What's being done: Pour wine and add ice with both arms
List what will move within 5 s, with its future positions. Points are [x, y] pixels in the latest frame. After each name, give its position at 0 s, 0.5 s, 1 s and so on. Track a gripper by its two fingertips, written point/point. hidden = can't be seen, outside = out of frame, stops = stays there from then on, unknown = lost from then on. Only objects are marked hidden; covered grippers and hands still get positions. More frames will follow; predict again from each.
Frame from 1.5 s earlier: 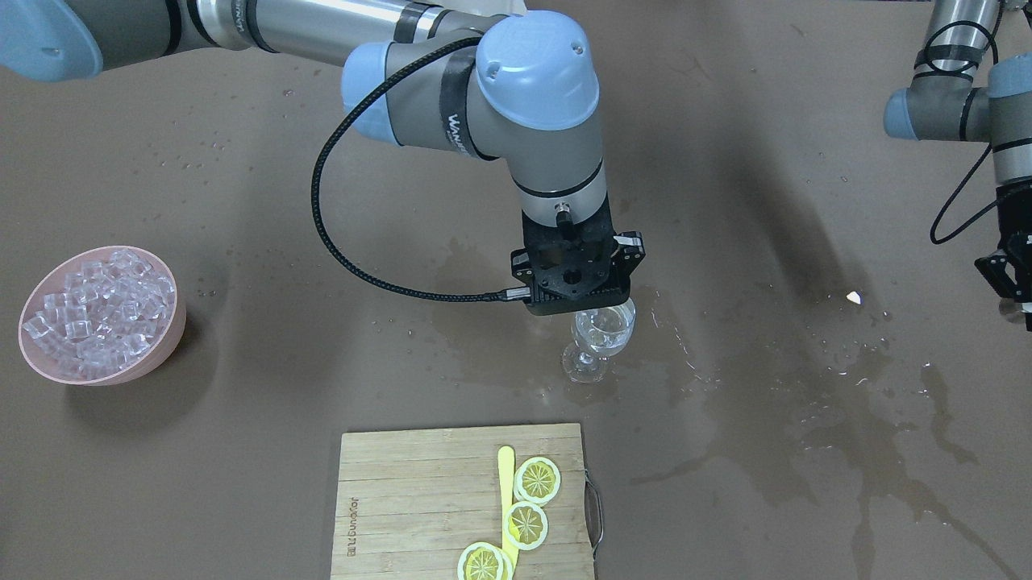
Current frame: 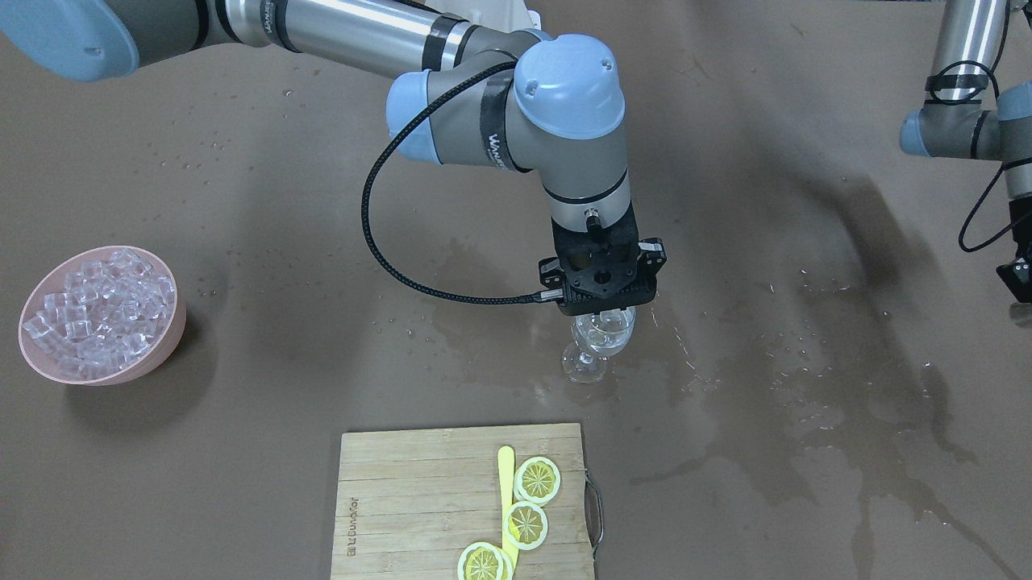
metal jigger: [1030, 311] [1014, 313] [997, 314] [981, 312] [967, 311] [960, 312] [954, 313] [949, 314] [943, 314] [939, 305] [939, 304]
robot's left gripper: outside outside [998, 339]/[985, 339] [976, 338]/[964, 339] [960, 339]/[947, 339] [956, 339]/[943, 339] [953, 339]/[940, 339] [945, 340]/[933, 340] [942, 341]/[930, 341] [947, 336]/[913, 335] [954, 329]/[907, 327]
robot's right gripper: [621, 308]/[600, 311] [635, 310]/[585, 319] [617, 330]/[539, 344] [456, 409]/[375, 423] [318, 435]/[236, 449] [154, 440]/[71, 453] [22, 441]/outside outside outside outside outside

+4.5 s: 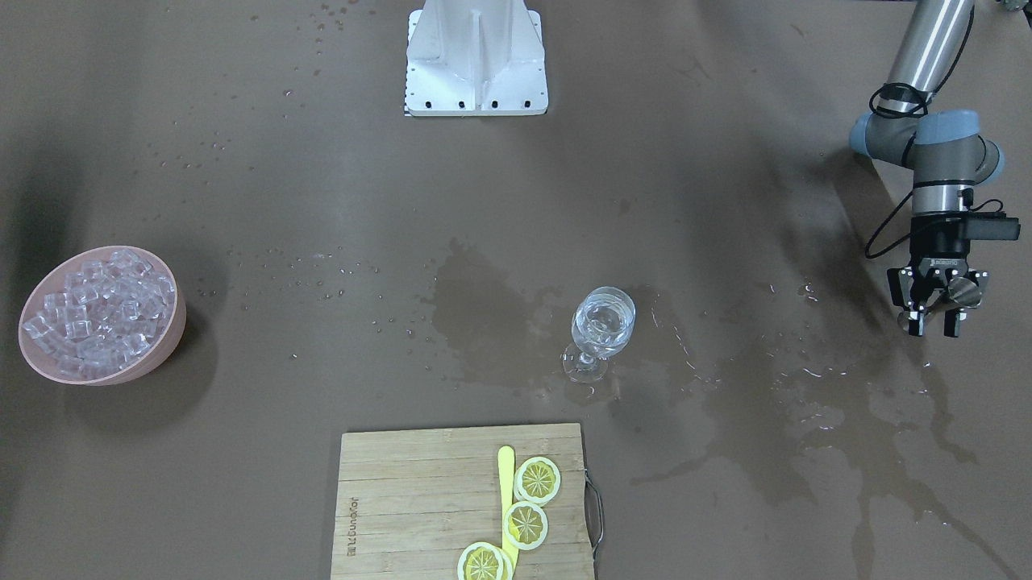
robot's left gripper: [948, 335]/[912, 334] [955, 327]/[906, 325] [960, 309]/[910, 304] [979, 298]/[928, 292] [992, 300]/[940, 296] [1005, 306]/[953, 302] [1027, 307]/[974, 304] outside/[1006, 310] outside outside outside

